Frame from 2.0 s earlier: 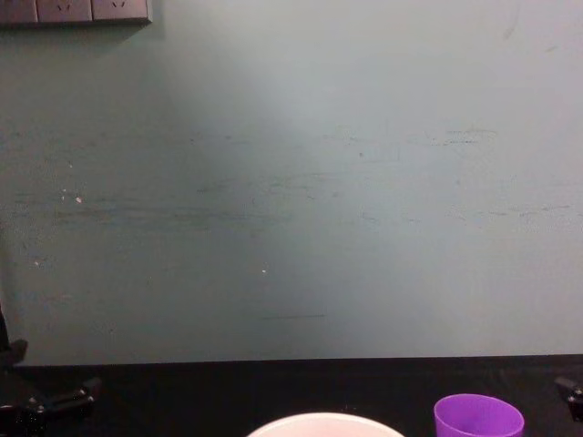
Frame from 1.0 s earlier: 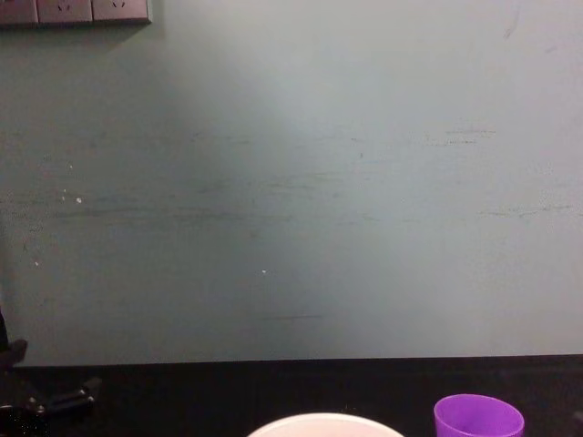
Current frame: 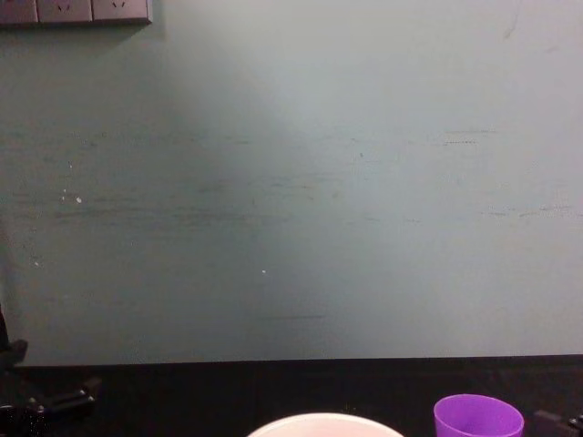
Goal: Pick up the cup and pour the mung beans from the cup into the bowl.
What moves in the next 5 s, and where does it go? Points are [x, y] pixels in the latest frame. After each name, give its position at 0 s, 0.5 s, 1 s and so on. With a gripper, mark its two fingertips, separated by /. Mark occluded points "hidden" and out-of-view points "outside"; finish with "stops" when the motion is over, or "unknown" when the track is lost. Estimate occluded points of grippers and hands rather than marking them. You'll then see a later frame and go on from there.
purple cup: [477, 432] [476, 431] [473, 431] [473, 431] [472, 431] [472, 431] [489, 398] [513, 324] [520, 297] [516, 295] [502, 310]
right gripper: [481, 435]/[537, 419] [454, 435]/[513, 410] [438, 435]/[500, 405] [434, 435]/[491, 408] [433, 435]/[486, 411] [433, 435]/[484, 412] [450, 387]/[509, 365] [474, 302]/[537, 286] [481, 273]/[545, 258] [477, 274]/[539, 254] [461, 295]/[520, 264]

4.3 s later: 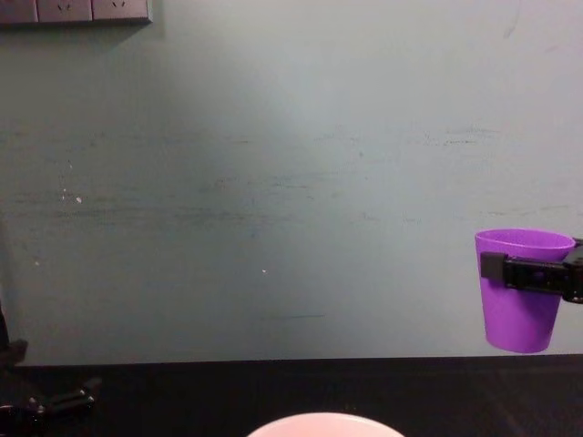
purple cup: [522, 290] [508, 304] [494, 319] [480, 333] [465, 338] [441, 345] [426, 353] [417, 356] [414, 359] [409, 359] [406, 354]
mung beans: hidden hidden hidden hidden hidden [451, 358] [437, 368] hidden [410, 382] [400, 385] [394, 383]
right gripper: [483, 265]/[547, 249] [467, 286]/[527, 260] [452, 308]/[508, 271] [436, 330]/[489, 281] [424, 356]/[458, 289] [407, 378]/[420, 298] [398, 392]/[398, 310] [398, 405]/[382, 321] [400, 410]/[375, 326] [398, 411]/[368, 327] [395, 407]/[363, 324]

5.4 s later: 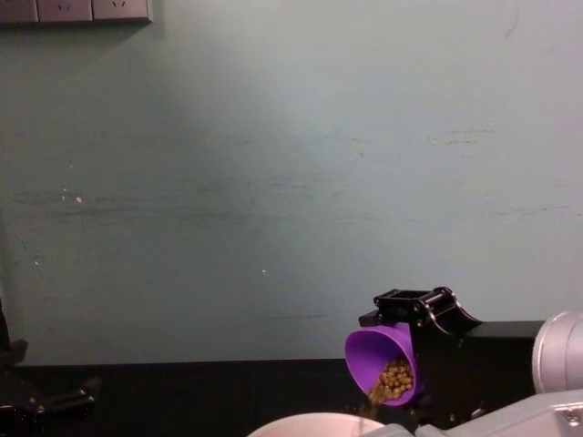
mung beans: [394, 381] [396, 381] [398, 382] [398, 381] [392, 382] [387, 383] [386, 383] [385, 383] [385, 388] hidden hidden
right gripper: [394, 404]/[360, 321] [397, 404]/[361, 322] [400, 404]/[361, 323] [400, 403]/[359, 323] [397, 401]/[355, 322] [396, 400]/[352, 321] [394, 399]/[349, 321] [394, 399]/[347, 322] [398, 399]/[350, 323] stops

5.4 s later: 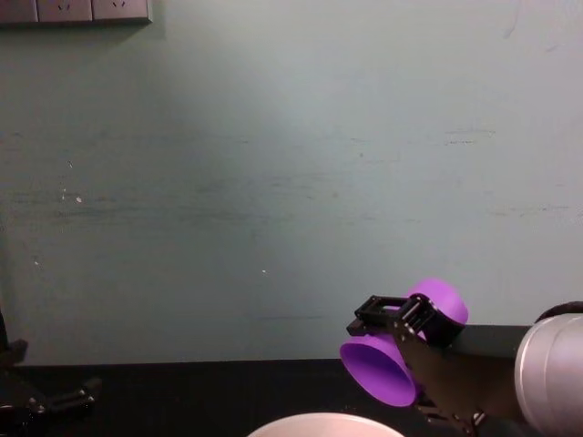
purple cup: [402, 344] [423, 337] [444, 330] [465, 323] [478, 348] [490, 374] [502, 399] [493, 407] [485, 413] stops
right gripper: [402, 400]/[348, 330] [412, 385]/[382, 311] [422, 369]/[416, 292] [433, 354]/[450, 273] [444, 364]/[476, 304] [456, 374]/[501, 335] [467, 384]/[527, 366] [458, 400]/[517, 380] [450, 412]/[510, 390] [446, 408]/[510, 383] [452, 372]/[517, 344]

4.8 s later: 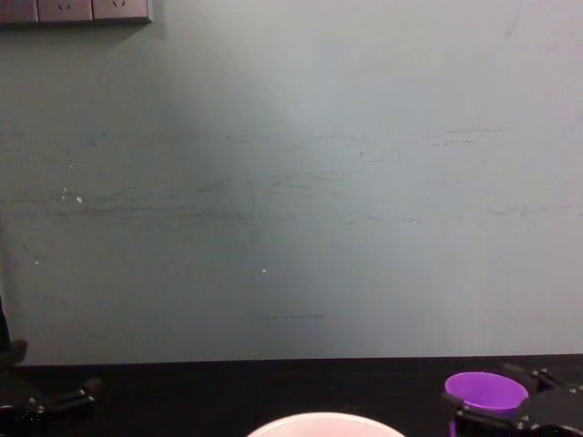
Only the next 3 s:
right gripper: [444, 401]/[506, 370] [465, 327]/[534, 305] [565, 309]/[581, 290] outside outside outside outside

